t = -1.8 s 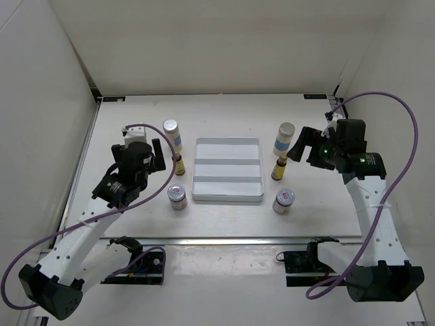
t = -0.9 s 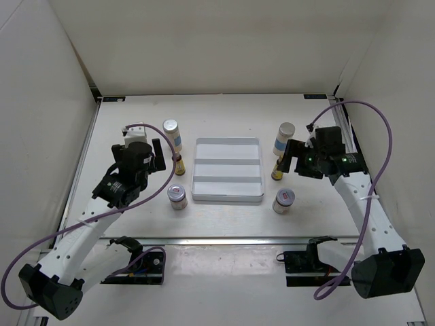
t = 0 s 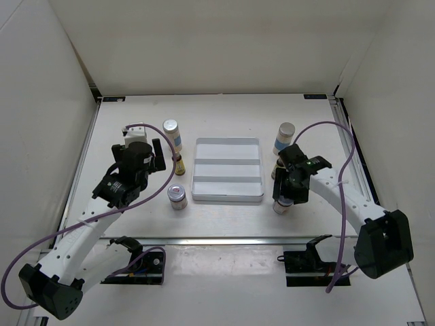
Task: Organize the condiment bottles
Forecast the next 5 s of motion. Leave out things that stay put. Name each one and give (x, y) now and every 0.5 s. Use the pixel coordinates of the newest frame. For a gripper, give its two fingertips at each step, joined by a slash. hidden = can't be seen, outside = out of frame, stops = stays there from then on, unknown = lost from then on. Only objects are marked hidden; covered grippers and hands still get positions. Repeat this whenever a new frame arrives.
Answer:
short jar with gray lid: (283, 201) (267, 190) (254, 183) stops
short jar with gray lid: (177, 197) (177, 197) (177, 197) (177, 197) (177, 197) (177, 197) (177, 197) (180, 190) (188, 183) (200, 182) (204, 183)
robot's left gripper: (131, 159)/(157, 155) (131, 159)/(157, 155) (131, 159)/(157, 155) (133, 159)/(158, 155) (157, 170)/(181, 171) (169, 186)/(191, 188) (166, 194)/(189, 194) (168, 195)/(185, 196) (181, 171)/(199, 173) (191, 178)/(207, 182) (195, 181)/(211, 186)
robot's right gripper: (276, 199)/(294, 202) (271, 188)/(289, 189) (246, 182)/(262, 179) (243, 184)/(266, 179) (252, 165)/(278, 160) (253, 174)/(278, 169) (254, 177)/(280, 172) (254, 178)/(279, 173) (255, 179)/(280, 174) (258, 178)/(283, 174) (260, 179)/(286, 175)

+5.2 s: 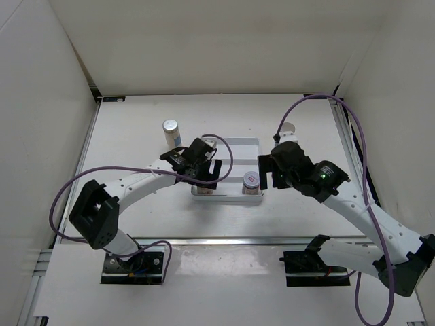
small yellow-label bottle: hidden (279, 167) (279, 167) (279, 167) (279, 167) (279, 167) (280, 167) (277, 160) (260, 158) (256, 162) (255, 161)
robot's left gripper: (193, 181)/(214, 186) (166, 143)/(192, 146) (116, 166)/(143, 162) (118, 165)/(145, 161) (120, 164)/(146, 161) (120, 164)/(147, 161) (121, 164)/(147, 161) (121, 164)/(147, 161) (121, 164)/(148, 161) (122, 164)/(149, 161) (151, 159)/(175, 161)
robot's right gripper: (261, 179)/(287, 176) (278, 173)/(305, 173) (288, 158)/(314, 162) (279, 159)/(303, 162) (273, 159)/(295, 162) (276, 163)/(288, 164) (278, 164)/(287, 165) (277, 161)/(286, 160) (257, 156)/(267, 154) (251, 162)/(260, 160) (251, 148)/(275, 144)

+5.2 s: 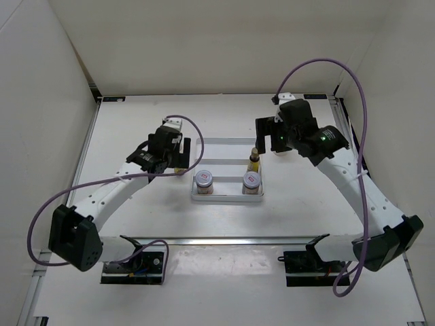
small yellow-label bottle: (178, 163) (178, 163) (178, 163) (188, 158) (203, 149) (202, 160) stops
tall white shaker with blue label: (283, 139) hidden hidden hidden hidden hidden hidden (283, 139) (283, 139) (283, 139) (277, 131)
robot's left gripper: (161, 156)/(184, 159) (163, 155)/(185, 157) (173, 156)/(185, 156) (175, 142)/(185, 143) (196, 141)/(206, 142) (197, 152)/(206, 154) (194, 150)/(214, 155) (154, 108)/(181, 112) (112, 158)/(139, 153) (107, 152)/(134, 145) (112, 152)/(139, 146)
robot's right gripper: (257, 145)/(282, 141) (259, 154)/(284, 150) (259, 157)/(284, 152) (260, 157)/(285, 153) (261, 162)/(285, 158) (262, 165)/(287, 161) (262, 151)/(288, 148) (281, 130)/(306, 131) (274, 120)/(296, 122) (277, 132)/(291, 134) (271, 126)/(286, 126)

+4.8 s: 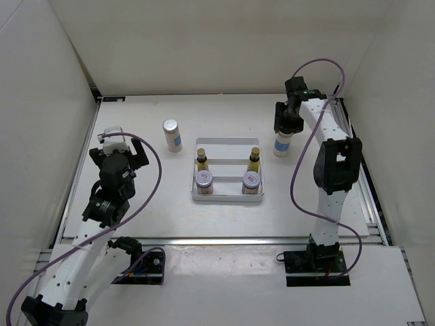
tall white shaker with blue label: (283, 140) (266, 130) (251, 140) stops
tall white shaker with blue label: (173, 136) (173, 136) (173, 136) (173, 136) (173, 136) (173, 136) (175, 136) (199, 121) (201, 129) (202, 138) (203, 141)
robot's left gripper: (110, 152)/(137, 145) (114, 152)/(140, 146) (115, 152)/(141, 146) (125, 149)/(151, 146) (156, 123)/(179, 123) (162, 127)/(182, 127) (164, 132)/(179, 131) (192, 114)/(207, 116) (200, 133)/(214, 136) (198, 132)/(213, 136) (192, 112)/(213, 118)
robot's right gripper: (277, 132)/(291, 134) (254, 120)/(268, 119) (243, 138)/(256, 136) (241, 130)/(263, 128) (253, 120)/(277, 117) (255, 134)/(279, 131) (255, 137)/(278, 134) (261, 147)/(285, 145) (265, 150)/(289, 148) (266, 152)/(290, 150) (267, 154)/(291, 152)

